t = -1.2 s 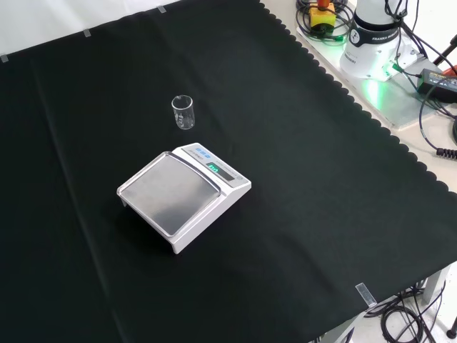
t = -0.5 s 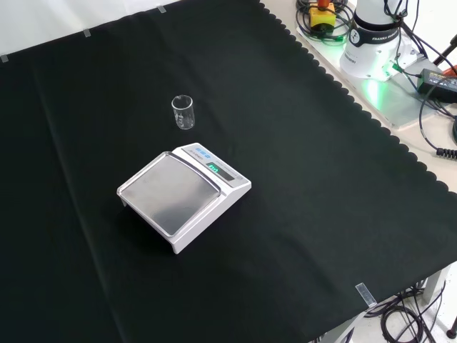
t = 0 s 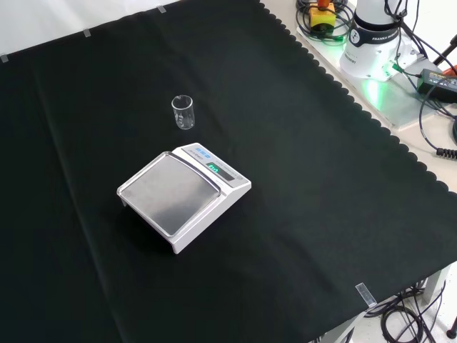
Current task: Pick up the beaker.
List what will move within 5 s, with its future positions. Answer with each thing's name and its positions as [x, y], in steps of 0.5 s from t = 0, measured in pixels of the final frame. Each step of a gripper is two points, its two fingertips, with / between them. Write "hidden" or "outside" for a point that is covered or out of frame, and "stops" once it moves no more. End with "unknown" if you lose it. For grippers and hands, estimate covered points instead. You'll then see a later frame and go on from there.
clear glass beaker: [184, 112] [184, 112] [184, 112] [184, 112] [184, 112] [184, 112] [185, 112] [188, 112] [188, 110] [186, 108] [185, 103]
robot gripper: outside outside [145, 15]/[201, 35] [136, 57]/[190, 74] [142, 92]/[193, 101] [154, 109]/[202, 114] [159, 114]/[205, 118] [161, 116]/[207, 120] [172, 114]/[201, 114] [169, 113]/[199, 113] [167, 109]/[198, 109]

